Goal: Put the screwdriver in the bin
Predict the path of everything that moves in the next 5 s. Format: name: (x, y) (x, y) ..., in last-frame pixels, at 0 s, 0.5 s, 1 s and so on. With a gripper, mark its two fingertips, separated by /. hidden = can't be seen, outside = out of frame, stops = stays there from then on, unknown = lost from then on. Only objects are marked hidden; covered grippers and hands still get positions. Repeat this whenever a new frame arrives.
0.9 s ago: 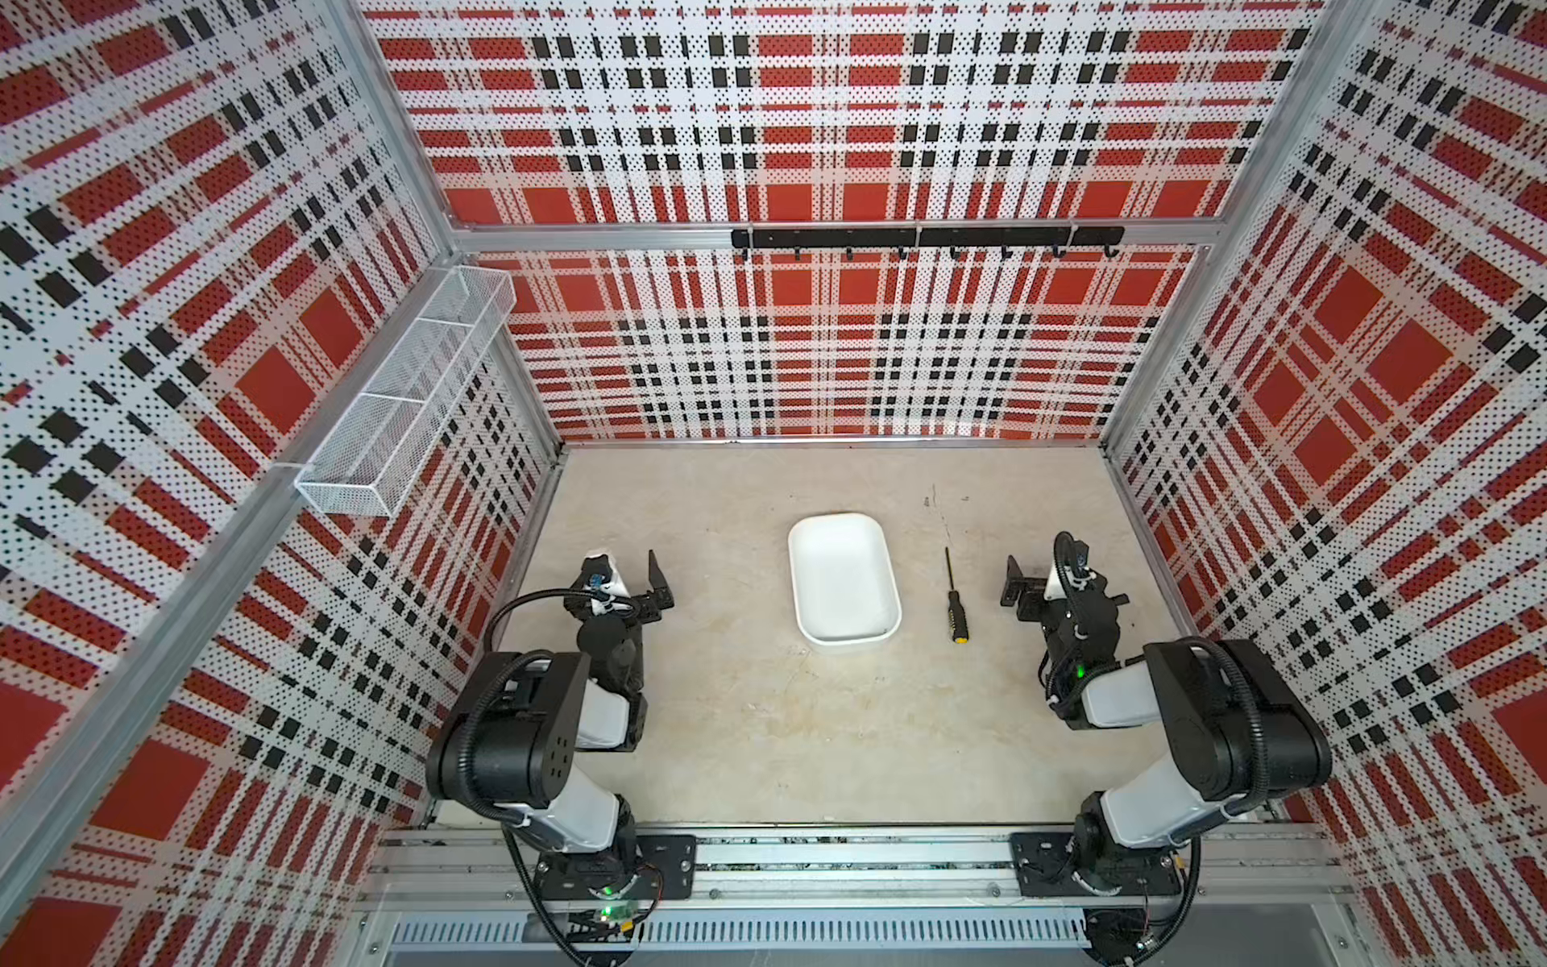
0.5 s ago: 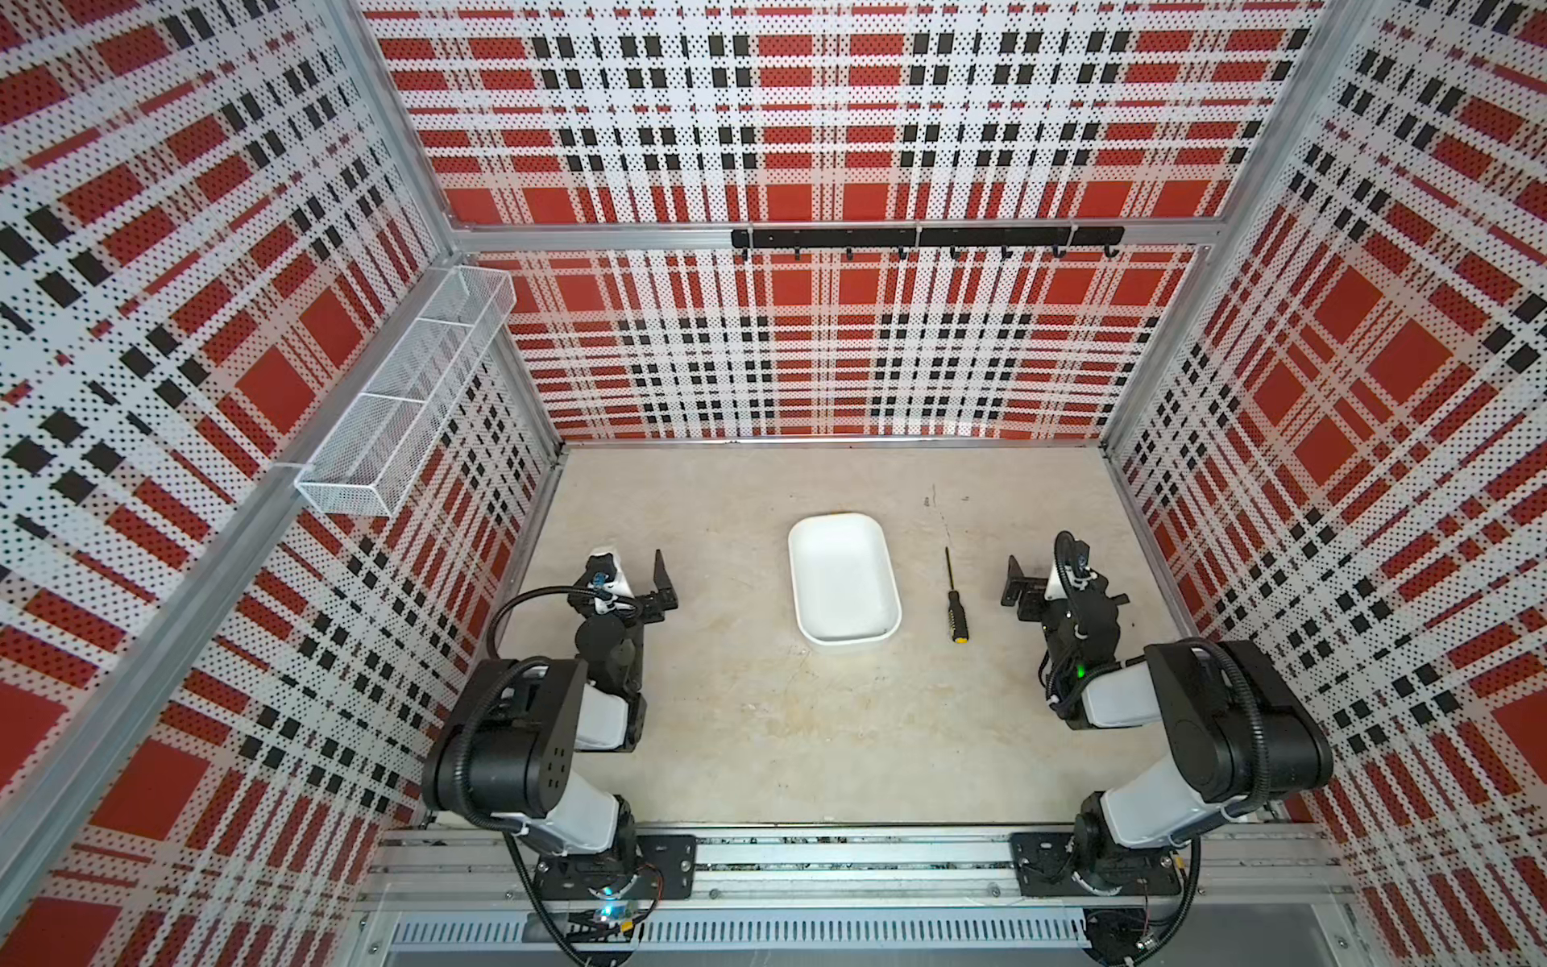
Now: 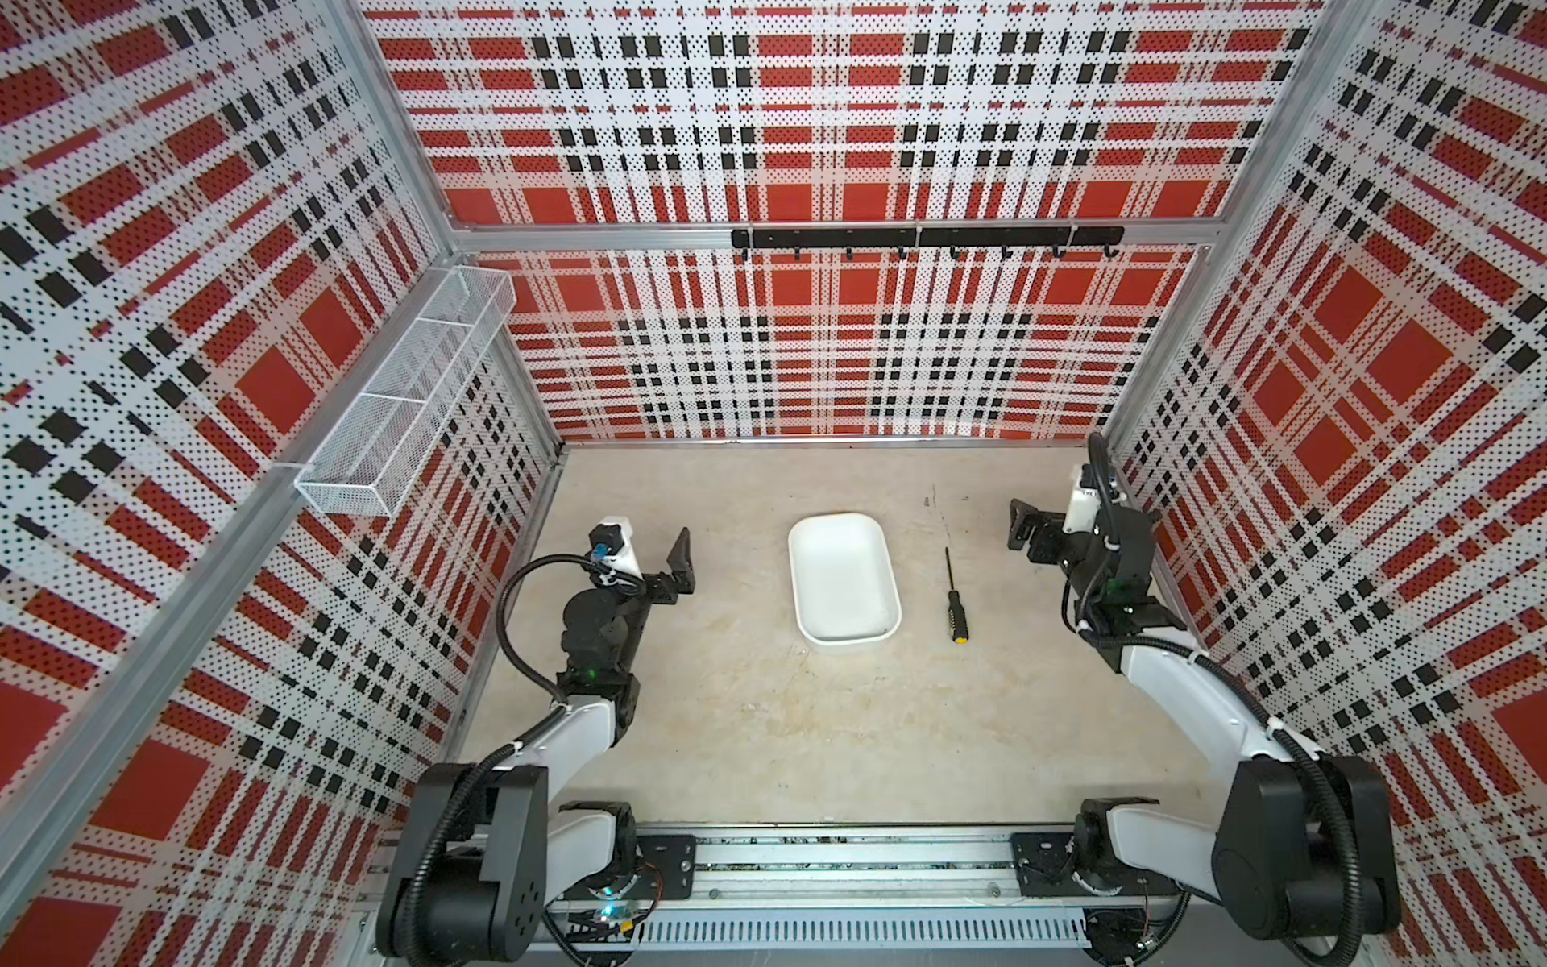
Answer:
black and yellow screwdriver: (955, 602) (955, 602) (955, 602) (955, 602) (953, 600) (959, 583) (931, 542) (872, 546) (848, 578) hidden hidden
left gripper: (686, 527)/(628, 529) (725, 546)/(682, 546) (745, 570)/(714, 564) stops
right gripper: (1013, 500)/(1073, 491) (955, 587)/(991, 583) (937, 604)/(977, 601) (939, 613)/(970, 611) (944, 614)/(965, 612) (951, 597)/(971, 595) (924, 562)/(943, 559) (865, 565)/(884, 563) (838, 597)/(857, 595) (834, 611)/(853, 608) (832, 615)/(857, 612)

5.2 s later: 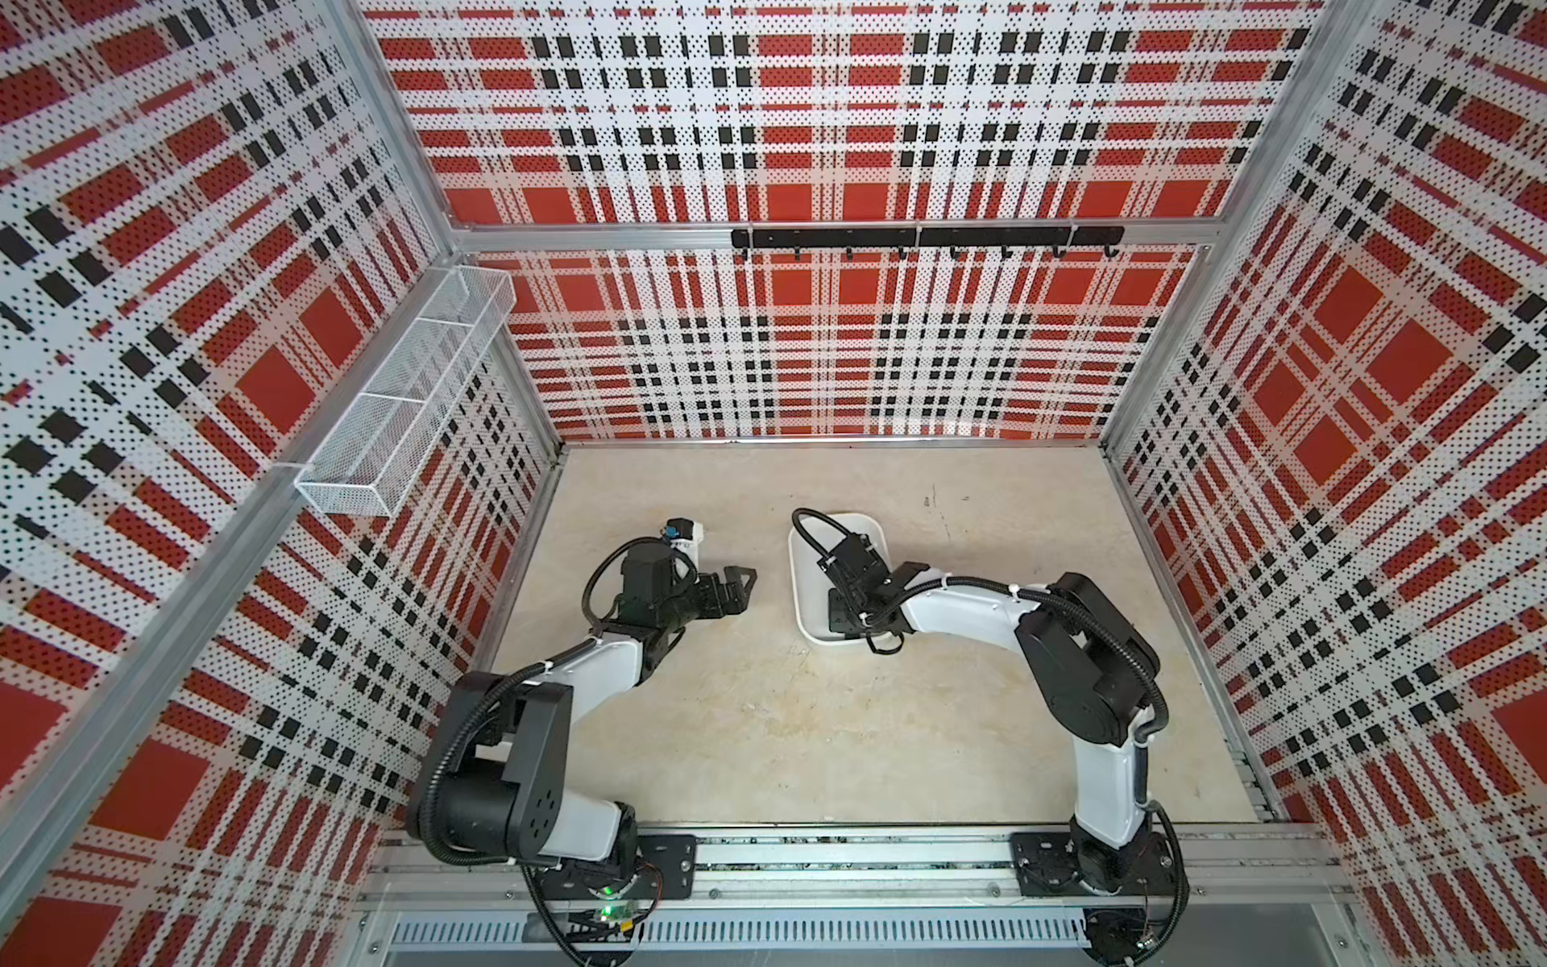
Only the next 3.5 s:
left gripper: (757, 573)/(725, 566) (745, 568)/(709, 564) (733, 562)/(690, 561) (693, 565)/(637, 569) (661, 566)/(603, 571) (655, 564)/(600, 569) (660, 546)/(604, 551) (660, 546)/(604, 551)
right gripper: (832, 616)/(858, 614) (873, 610)/(907, 607) (921, 603)/(961, 599) (1013, 602)/(1063, 601) (1025, 583)/(1076, 583) (1040, 563)/(1091, 563) (1020, 551)/(1073, 551) (1015, 551)/(1068, 551)

